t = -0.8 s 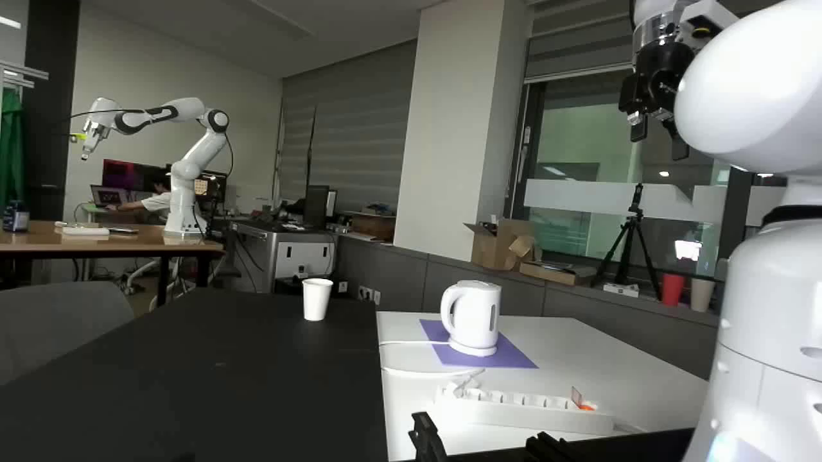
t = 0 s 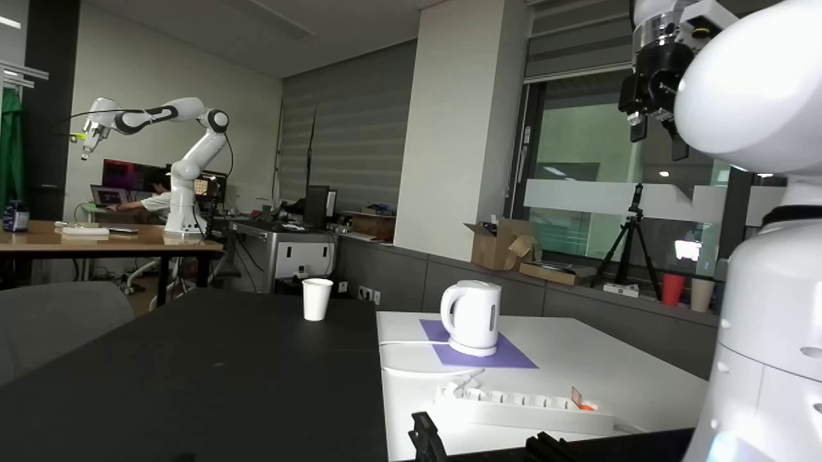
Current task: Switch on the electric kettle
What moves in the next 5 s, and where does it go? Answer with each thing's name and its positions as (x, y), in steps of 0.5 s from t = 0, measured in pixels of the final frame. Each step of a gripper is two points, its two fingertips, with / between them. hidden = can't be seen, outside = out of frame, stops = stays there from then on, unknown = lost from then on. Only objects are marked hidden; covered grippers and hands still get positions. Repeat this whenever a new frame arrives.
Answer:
gripper: (678, 158)/(640, 141) (674, 161)/(636, 145) (624, 201)/(591, 195) (562, 234)/(533, 235) (511, 259)/(487, 266) (493, 260)/(469, 269) (493, 260)/(470, 269) (487, 260)/(464, 270) (466, 269)/(451, 277) (455, 275)/(452, 277) (454, 276)/(453, 277)

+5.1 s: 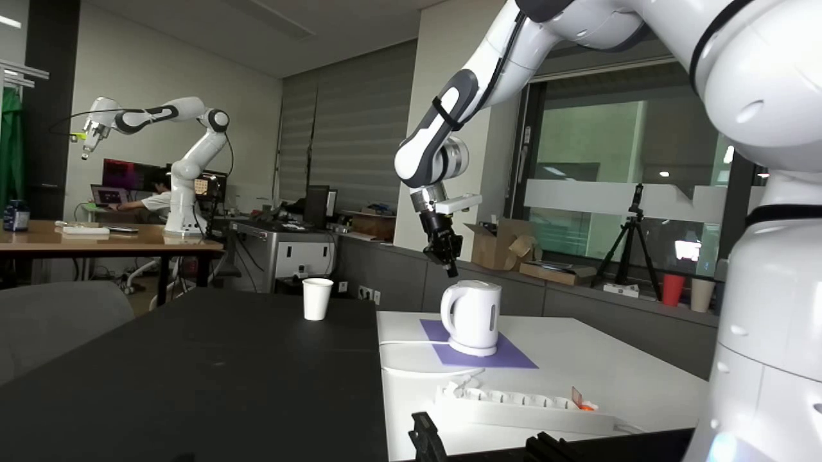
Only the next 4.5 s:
gripper: (454, 276)/(453, 277) (450, 281)/(450, 281) (451, 284)/(451, 284) (456, 285)/(456, 285) (452, 286)/(452, 286) (450, 287)/(450, 287) (448, 289)/(448, 289) (449, 274)/(449, 274) (456, 246)/(456, 247) (465, 242)/(465, 242)

